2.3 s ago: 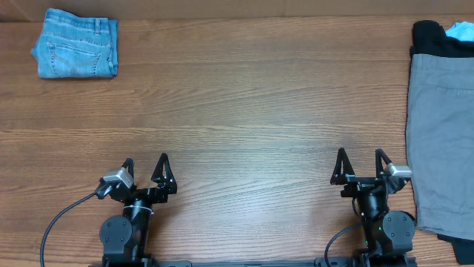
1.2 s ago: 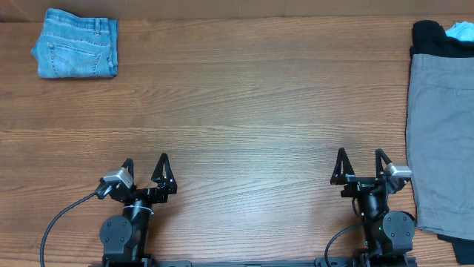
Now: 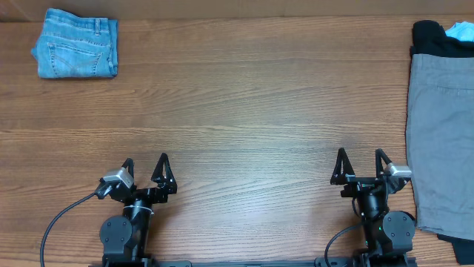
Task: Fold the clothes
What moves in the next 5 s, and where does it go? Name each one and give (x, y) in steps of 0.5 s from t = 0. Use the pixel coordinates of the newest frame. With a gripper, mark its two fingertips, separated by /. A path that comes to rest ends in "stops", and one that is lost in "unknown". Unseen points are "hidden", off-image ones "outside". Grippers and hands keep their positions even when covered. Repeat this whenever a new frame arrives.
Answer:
robot's right gripper: (341, 150)/(377, 151) (342, 149)/(378, 149) (335, 150)/(365, 145) (351, 141)/(387, 136) (364, 77)/(409, 84) (396, 50)/(439, 62) (395, 62)/(431, 70) (395, 76)/(429, 83) (408, 84)/(431, 89) (420, 86)/(422, 87) (421, 80)/(421, 80)

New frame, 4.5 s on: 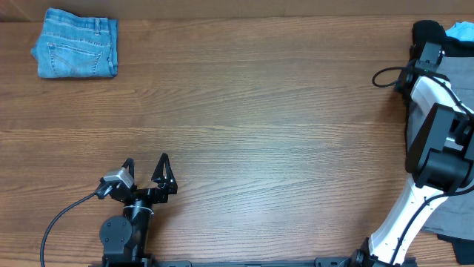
gray shorts: (443, 145) (443, 145) (443, 145) (443, 145) (443, 145) (443, 145) (441, 139) (378, 121) (304, 105) (259, 112) (259, 112)
robot's right gripper: (420, 86)/(422, 87) (421, 80)/(421, 80) (406, 68)/(435, 79) (407, 74)/(430, 82) (424, 82)/(426, 83) (429, 81)/(429, 81) (430, 66)/(430, 66) (357, 41)/(357, 41) (210, 82)/(210, 82) (185, 105)/(198, 102) (238, 51)/(238, 51)

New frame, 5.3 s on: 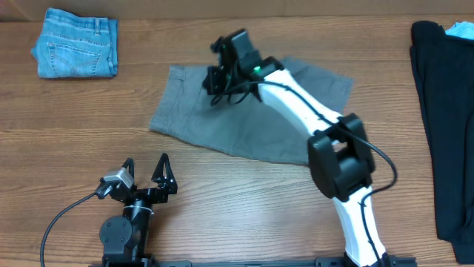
gray shorts: (259, 112) (258, 118) (256, 123) stops
robot's left gripper: (132, 160)/(165, 155) (132, 160)/(165, 155) (132, 160)/(165, 155) (132, 160)/(165, 155) (132, 160)/(165, 155) (132, 160)/(165, 155) (134, 159)/(164, 154) (124, 152)/(160, 143) (130, 119)/(167, 114) (132, 125)/(165, 122) (145, 130)/(176, 129)
robot's right gripper: (204, 87)/(204, 87) (188, 113)/(188, 113) (186, 144)/(186, 144) (189, 142)/(194, 142) (266, 72)/(295, 82) (357, 86)/(388, 104) (354, 92)/(385, 108) (350, 88)/(381, 105) (342, 97)/(374, 111) (333, 115)/(364, 129) (330, 116)/(360, 130)

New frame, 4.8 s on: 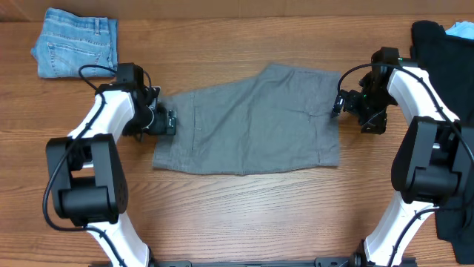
gray shorts: (256, 125) (256, 125) (256, 125) (259, 126) (256, 126) (247, 125) (226, 129) (204, 140) (200, 141) stops
robot's left gripper: (142, 131)/(174, 130) (148, 128)/(173, 127) (148, 128)/(172, 127) (148, 128)/(175, 128) (148, 128)/(178, 127) (148, 127)/(179, 125) (148, 133)/(178, 130) (133, 141)/(165, 133) (130, 144)/(162, 136) (137, 143)/(171, 136) (129, 146)/(163, 138)
robot's right gripper: (331, 116)/(361, 130) (324, 115)/(354, 128) (312, 118)/(337, 127) (326, 125)/(326, 125) (341, 119)/(342, 119) (282, 102)/(282, 102) (234, 118)/(234, 118) (203, 125)/(204, 125) (199, 112)/(230, 111) (209, 109)/(237, 113) (197, 120)/(215, 120)

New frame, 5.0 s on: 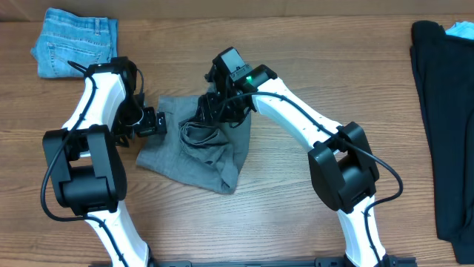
gray shorts: (200, 141) (200, 141) (200, 141) (197, 137) (189, 128) (189, 128) (189, 128) (184, 132) (181, 134) (180, 134) (189, 133)
robot's left gripper: (129, 146)/(163, 138) (145, 98)/(181, 98) (202, 107)/(223, 119) (177, 91)/(177, 91) (117, 97)/(134, 99) (187, 110)/(214, 112) (193, 140)/(194, 140) (153, 150)/(166, 149) (113, 150)/(148, 145) (103, 147)/(140, 140) (100, 147)/(137, 140)
robot's right gripper: (197, 120)/(215, 120) (249, 56)/(274, 65) (312, 64)/(336, 78) (310, 73)/(334, 86) (310, 75)/(334, 89) (310, 76)/(334, 90) (310, 77)/(334, 91) (308, 90)/(331, 104) (255, 109)/(277, 114) (209, 147)/(213, 147) (199, 174)/(202, 174)

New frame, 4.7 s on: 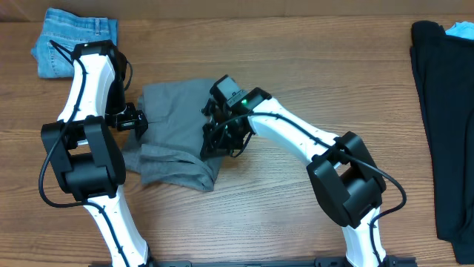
gray shorts: (180, 134) (196, 132) (211, 130) (226, 127) (239, 124) (244, 123) stops
robot's left gripper: (100, 148)/(137, 140) (100, 147)/(137, 140) (116, 144)/(151, 133) (141, 133)/(173, 119) (145, 129)/(176, 117) (145, 128)/(177, 116) (145, 129)/(177, 116) (154, 128)/(184, 115) (163, 129)/(195, 117) (176, 137)/(208, 125) (193, 151)/(220, 137)
robot's right gripper: (202, 158)/(205, 158) (202, 180)/(204, 181) (233, 171)/(233, 171) (291, 137)/(291, 138) (284, 116)/(310, 120) (245, 145)/(275, 136) (234, 172)/(237, 171) (227, 143)/(251, 138) (315, 71)/(349, 84) (339, 69)/(371, 86) (339, 70)/(371, 86)

